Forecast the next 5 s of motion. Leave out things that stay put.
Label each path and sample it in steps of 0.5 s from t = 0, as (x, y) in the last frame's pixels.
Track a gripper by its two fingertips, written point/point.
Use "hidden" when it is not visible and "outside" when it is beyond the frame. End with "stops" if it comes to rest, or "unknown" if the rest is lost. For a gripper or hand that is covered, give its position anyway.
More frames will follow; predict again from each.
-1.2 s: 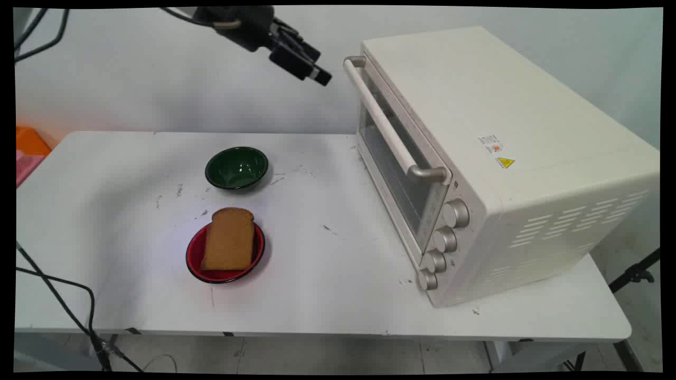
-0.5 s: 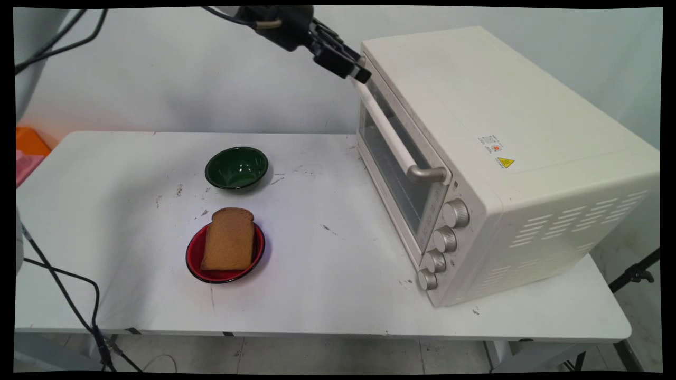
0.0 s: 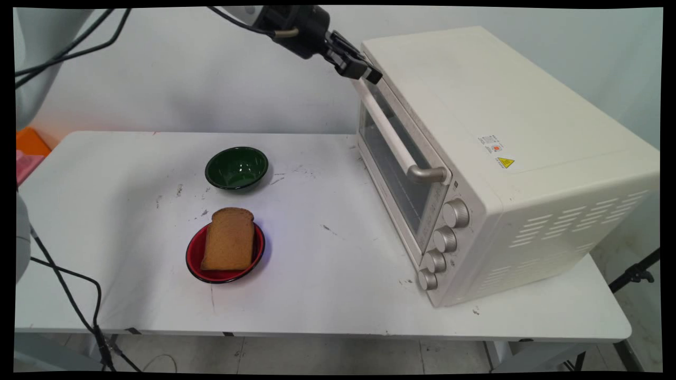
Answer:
oven door with handle: (397, 159) (397, 159) (396, 159) (391, 161) (383, 163) (374, 167) (363, 172) (353, 178) (344, 185) (339, 192) (337, 197)
black robot gripper: (377, 78)/(370, 65) (386, 90)/(379, 80) (389, 104)/(383, 95) (381, 112)/(377, 104) (369, 118)/(365, 111) (348, 126)/(345, 119) (327, 137)/(323, 131) (311, 151)/(308, 144) (300, 163)/(297, 157) (293, 175)/(290, 169) (289, 180)/(287, 174)

